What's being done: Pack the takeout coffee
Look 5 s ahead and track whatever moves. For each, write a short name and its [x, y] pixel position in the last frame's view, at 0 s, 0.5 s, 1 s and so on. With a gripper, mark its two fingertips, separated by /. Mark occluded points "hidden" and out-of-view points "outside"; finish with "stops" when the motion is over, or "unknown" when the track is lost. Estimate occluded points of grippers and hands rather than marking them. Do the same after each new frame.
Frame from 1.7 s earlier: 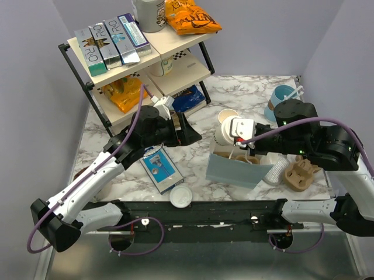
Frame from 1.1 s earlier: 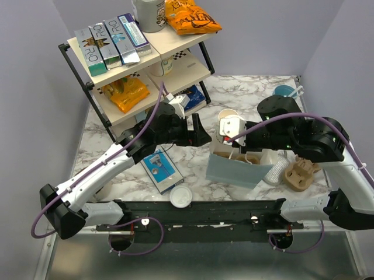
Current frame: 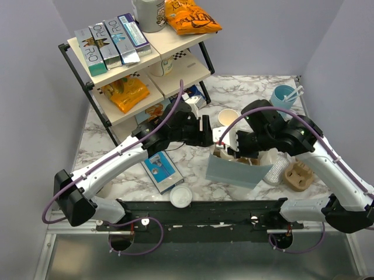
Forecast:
robot's left gripper: [205, 139]/[217, 141] [210, 140]/[213, 141] [210, 141]/[213, 142] [210, 141]/[213, 142] [210, 142]/[211, 142] [201, 142]/[213, 144] [183, 139]/[202, 140] [174, 138]/[194, 138] [170, 139]/[190, 139] stops
robot's right gripper: [233, 154]/[233, 152] [232, 153]/[232, 151] [225, 159]/[225, 157] [224, 161]/[224, 159] [223, 161]/[222, 160] [225, 162]/[224, 160] [224, 164]/[224, 162] [225, 162]/[226, 160] [229, 161]/[229, 159] [231, 161]/[232, 160] [232, 162]/[232, 160]

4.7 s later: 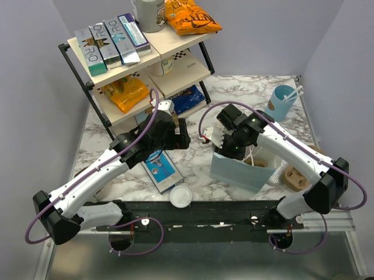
robot's right gripper: [232, 162]/[232, 160] [232, 162]/[232, 161] [232, 162]/[232, 161] [232, 164]/[233, 159] [234, 161]/[235, 155] [234, 152]/[236, 144] [232, 134]/[238, 122] [255, 85]/[280, 82] [277, 83]/[297, 91] [278, 91]/[294, 98] [284, 97]/[288, 98]

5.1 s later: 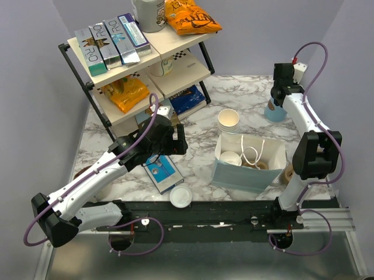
white wrapped straw: hidden hidden hidden [250, 139] [253, 142] [265, 134] [275, 135] [277, 143] [272, 146] [266, 148] [254, 153]
robot's left gripper: [167, 145]/[187, 146] [167, 146]/[187, 146] [167, 148]/[186, 149] [167, 150]/[186, 152] stops
robot's right gripper: [286, 97]/[287, 97] [294, 91]/[294, 91] [294, 84]/[294, 84] [278, 123]/[278, 123] [274, 137]/[274, 137] [286, 128]/[286, 128] [294, 133]/[294, 133] [302, 143]/[302, 143] [290, 144]/[290, 144] [287, 137]/[287, 137] [281, 135]/[288, 136]

